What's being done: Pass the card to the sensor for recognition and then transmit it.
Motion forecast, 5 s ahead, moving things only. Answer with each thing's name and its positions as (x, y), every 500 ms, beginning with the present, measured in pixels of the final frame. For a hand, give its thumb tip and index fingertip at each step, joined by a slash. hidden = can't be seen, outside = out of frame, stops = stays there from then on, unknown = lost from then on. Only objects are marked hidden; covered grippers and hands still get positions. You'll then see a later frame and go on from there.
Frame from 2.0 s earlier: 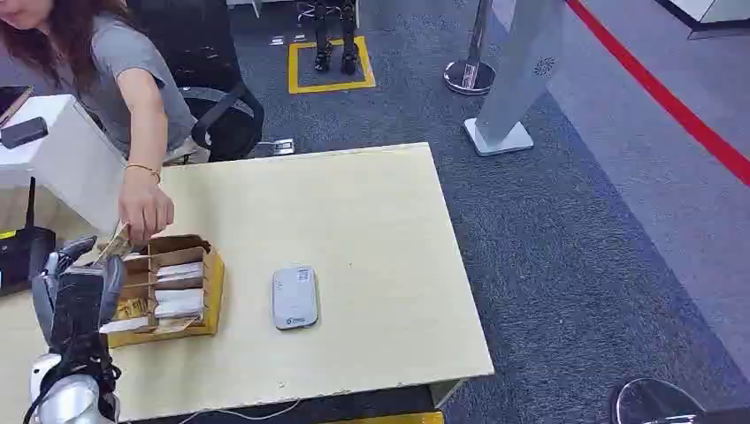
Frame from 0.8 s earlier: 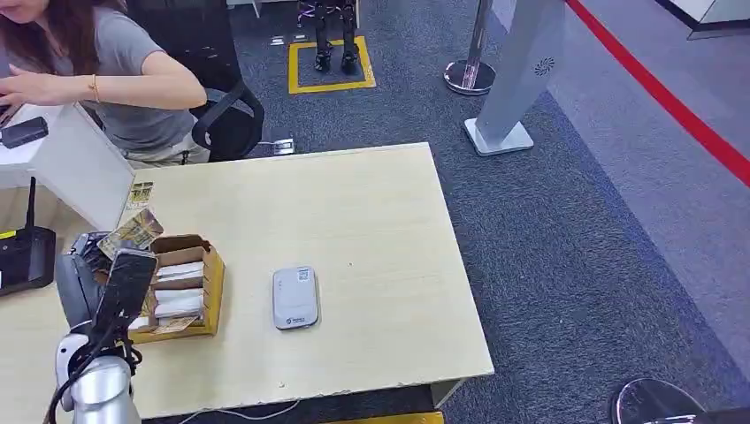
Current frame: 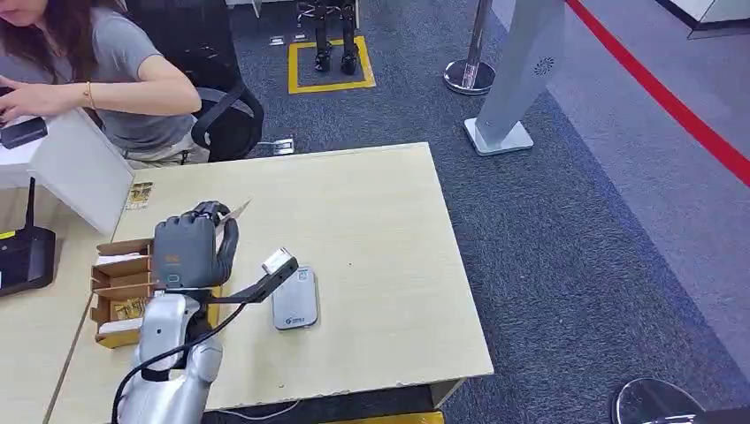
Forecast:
gold printed card: (231, 217) hidden hidden (296, 283) (297, 265) (274, 228) hidden (130, 206) (121, 217) (133, 203) (176, 189)
left robot hand: (231, 220)/(225, 210) (269, 246)/(267, 234) (289, 272)/(294, 259) (301, 286)/(307, 274) (299, 267)/(304, 255) (283, 229)/(280, 218) (213, 218)/(205, 210) (123, 217)/(111, 214) (117, 227)/(100, 223) (127, 231)/(94, 208) (134, 253)/(94, 190)
human hand: (6, 101)/(0, 84) (5, 97)/(0, 78) (4, 91)/(2, 63) (9, 86)/(0, 69) (11, 94)/(0, 83) (32, 93)/(17, 82) (139, 132)/(170, 136) (146, 177)/(172, 176) (122, 197)/(132, 207) (135, 182)/(145, 193) (165, 176)/(174, 187)

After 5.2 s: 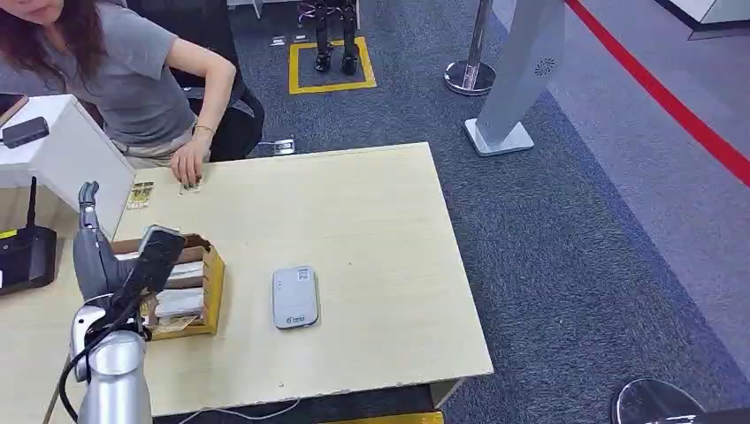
left robot hand: (136, 260)/(94, 184) (169, 283)/(87, 218) outside outside outside outside (108, 358)/(77, 288) (133, 371)/(116, 300) (144, 364)/(128, 295) (155, 355)/(141, 288) (170, 357)/(158, 290)

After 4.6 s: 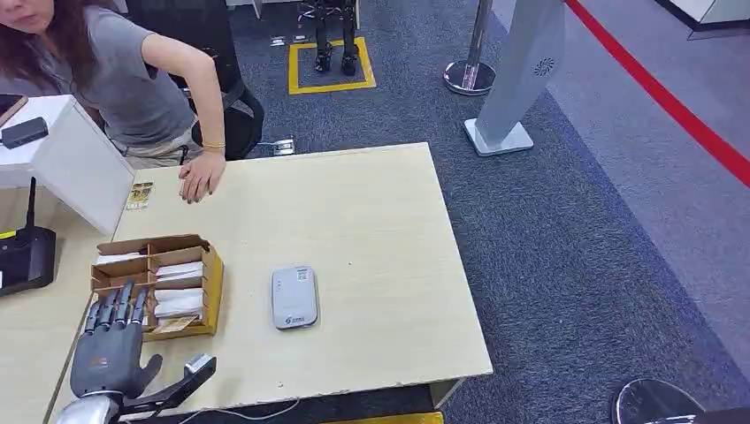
gold printed card: (175, 324) (175, 324) (175, 324) (175, 324) (175, 324) (175, 323) (175, 322) (175, 318) (176, 316) hidden (110, 145)
left robot hand: (158, 356)/(144, 288) (173, 357)/(162, 290) (174, 352)/(161, 285) (174, 347)/(161, 280) (174, 340)/(165, 288) (174, 333)/(170, 299) (173, 327)/(175, 310) (174, 323)/(174, 307) (161, 290)/(161, 273) (133, 209)/(132, 190) (112, 153)/(106, 133)
human hand: (179, 177)/(184, 198) (179, 177)/(184, 198) (179, 177)/(184, 198) (179, 177)/(184, 198) (179, 177)/(184, 198) (179, 177)/(184, 198) (179, 177)/(184, 198) (179, 178)/(183, 199) (171, 192)/(177, 207) (146, 187)/(152, 207) (116, 142)/(117, 177)

